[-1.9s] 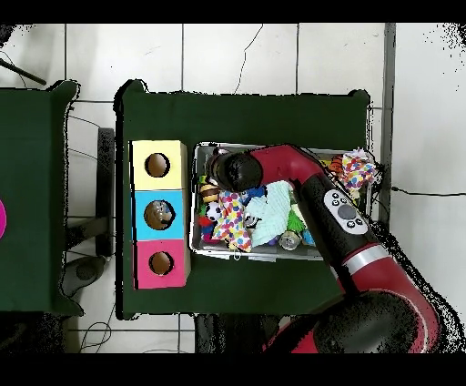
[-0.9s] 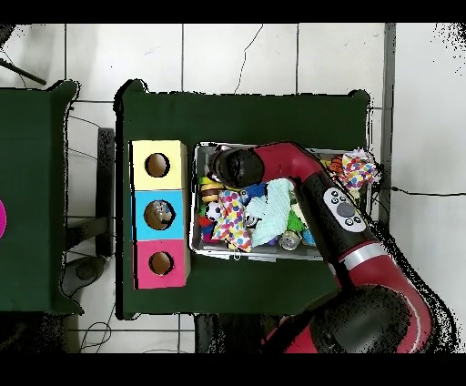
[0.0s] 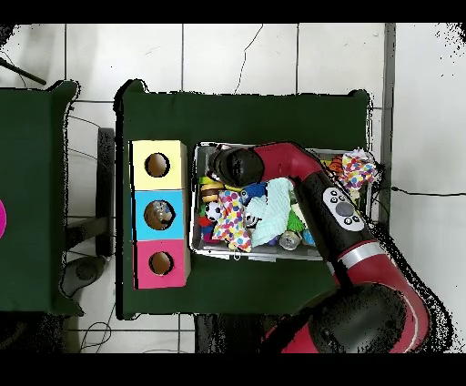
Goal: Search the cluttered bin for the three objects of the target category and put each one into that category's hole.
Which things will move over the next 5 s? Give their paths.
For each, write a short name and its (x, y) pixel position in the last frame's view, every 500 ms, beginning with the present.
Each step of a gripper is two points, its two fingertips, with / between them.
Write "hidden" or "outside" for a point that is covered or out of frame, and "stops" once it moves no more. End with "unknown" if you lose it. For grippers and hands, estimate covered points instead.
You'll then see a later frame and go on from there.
gripper: (210, 167)/(214, 155) (210, 164)/(213, 156) (211, 158)/(211, 158) (211, 157)/(211, 157) (213, 152)/(213, 152) (218, 148)/(218, 148) (221, 152)/(221, 152) (223, 154)/(223, 154) stops

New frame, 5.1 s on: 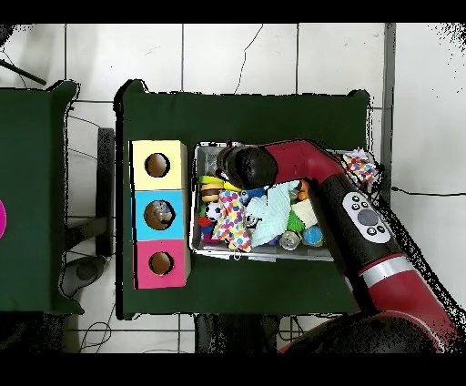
gripper: (222, 158)/(222, 158) (223, 159)/(223, 159) (223, 159)/(223, 159) (219, 163)/(219, 163) (217, 166)/(217, 166) (217, 167)/(217, 167) (212, 174)/(216, 162) (212, 174)/(216, 161) (213, 172)/(217, 159) (213, 168)/(218, 156) (213, 168)/(218, 155)

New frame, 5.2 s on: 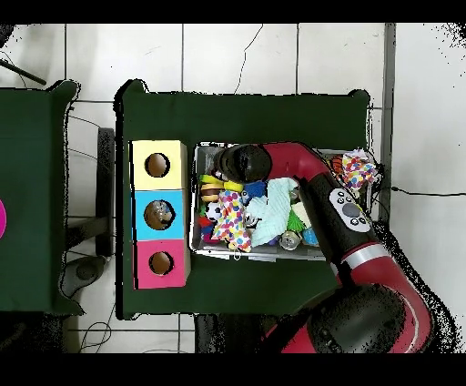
gripper: (213, 167)/(218, 155) (213, 167)/(218, 155) (213, 167)/(218, 154) (213, 167)/(218, 154) (213, 167)/(218, 154) (214, 160)/(214, 160) (214, 160)/(214, 160) (216, 158)/(216, 158) (222, 151)/(222, 151) (225, 148)/(225, 148) (225, 158)/(228, 150)

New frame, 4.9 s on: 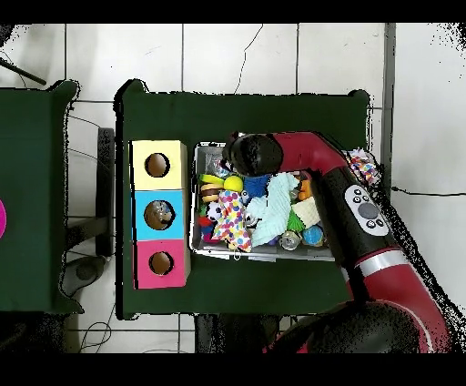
gripper: (227, 153)/(227, 151) (224, 165)/(229, 153) (225, 166)/(230, 154) (225, 166)/(230, 154) (225, 166)/(230, 154) (226, 167)/(231, 154) (229, 169)/(234, 156) (226, 171)/(231, 159) (219, 171)/(224, 159) stops

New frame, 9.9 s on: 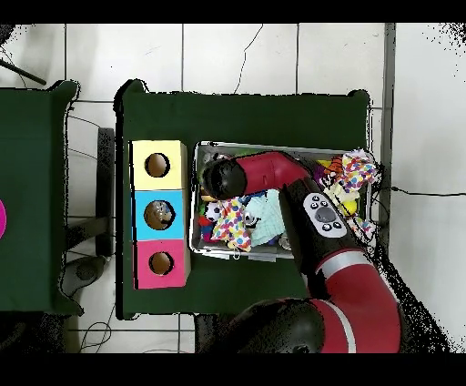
gripper: (213, 177)/(217, 164) (218, 182)/(223, 169) (218, 175)/(222, 163) (210, 175)/(214, 162) (210, 175)/(214, 162) (210, 174)/(215, 162) (210, 174)/(214, 162) (208, 172)/(213, 159) (206, 168)/(211, 155) stops

